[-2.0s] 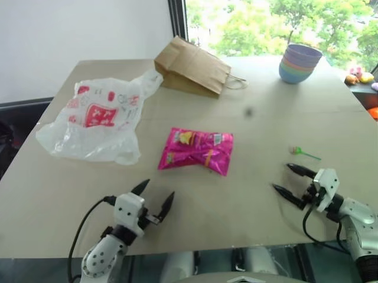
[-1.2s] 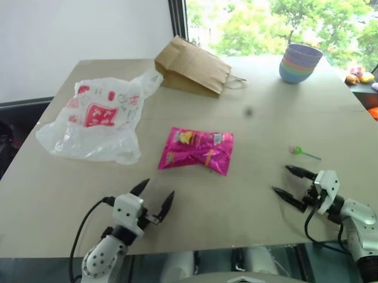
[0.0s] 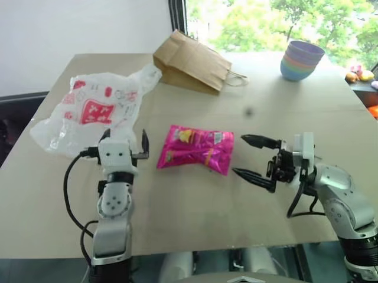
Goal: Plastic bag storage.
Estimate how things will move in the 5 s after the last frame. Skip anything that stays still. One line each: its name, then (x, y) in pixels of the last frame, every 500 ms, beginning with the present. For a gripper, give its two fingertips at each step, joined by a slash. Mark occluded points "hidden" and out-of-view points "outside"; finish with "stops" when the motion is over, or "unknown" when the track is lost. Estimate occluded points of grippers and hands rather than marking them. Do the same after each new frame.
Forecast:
white plastic bag with red print: (97, 116) (97, 116) (97, 116) (112, 128) (112, 133) (113, 132) (125, 115) (151, 117) (176, 119) (181, 122) (171, 106)
pink snack packet: (197, 148) (197, 148) (197, 148) (194, 149) (194, 152) (194, 167) (213, 160) (227, 162) (241, 165) (231, 150) (229, 121)
left gripper: (109, 129)/(144, 129) (109, 146)/(141, 145) (113, 143)/(116, 144) (132, 160)/(136, 161) (125, 174)/(129, 177) (125, 172)/(129, 175) (146, 126)/(151, 127) (159, 135)/(162, 136) (171, 143)/(174, 145) (180, 161)/(184, 163) (188, 148)/(191, 151)
right gripper: (232, 169)/(240, 136) (227, 174)/(234, 141) (223, 170)/(232, 136) (217, 132)/(229, 119) (198, 152)/(206, 134) (204, 165)/(206, 160) (221, 156)/(222, 153) (235, 158)/(236, 155) (249, 161)/(249, 157) (237, 147)/(238, 143) (237, 120)/(238, 117)

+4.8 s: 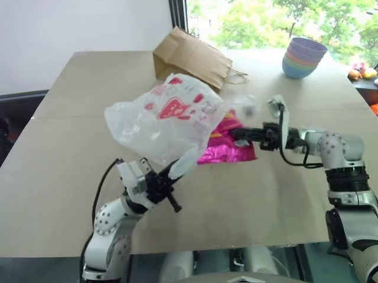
white plastic bag with red print: (170, 120) (173, 84) (189, 82) (183, 96) (177, 107) (174, 113) (172, 115) (174, 112) (176, 110) (172, 111) (168, 112)
pink snack packet: (223, 136) (238, 98) (244, 105) (223, 104) (207, 105) (197, 109) (189, 112) stops
left gripper: (185, 160)/(188, 163) (192, 130)/(196, 133) (188, 102)/(191, 103) (189, 118)/(193, 119) (190, 125)/(193, 126) (187, 119)/(191, 120) (179, 120)/(182, 122) (161, 125)/(164, 126) (142, 130)/(145, 131) (149, 134)/(152, 135) (155, 141)/(158, 143)
right gripper: (229, 134)/(229, 131) (249, 98)/(250, 96) (256, 105)/(257, 102) (231, 104)/(232, 101) (212, 106)/(213, 103) (202, 112)/(203, 108) (208, 124)/(212, 118) (249, 141)/(258, 130) (290, 158)/(304, 142) (250, 135)/(260, 123) (201, 108)/(206, 102)

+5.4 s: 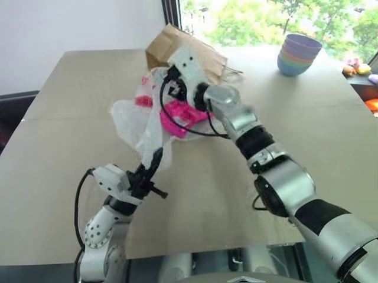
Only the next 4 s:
white plastic bag with red print: (164, 112) (165, 111) (166, 109) (166, 108) (165, 108) (168, 100) (184, 59) (203, 69) (213, 124)
pink snack packet: (185, 113) (186, 116) (186, 117) (186, 118) (186, 117) (185, 109) (188, 77) (198, 66) hidden
green lollipop: hidden hidden hidden (192, 121) (192, 121) (190, 115) (185, 97) hidden hidden
left gripper: (160, 147)/(163, 149) (159, 143)/(162, 145) (159, 141)/(162, 143) (159, 140)/(162, 141) (160, 139)/(163, 140) (152, 126)/(155, 127) (126, 85)/(130, 87) outside (146, 160)/(171, 172)
right gripper: (161, 87)/(164, 84) (185, 101)/(191, 93) (210, 106)/(219, 96) (224, 107)/(236, 97) (223, 105)/(234, 96) (230, 85)/(233, 83) (241, 34)/(244, 31) outside (268, 165)/(279, 153)

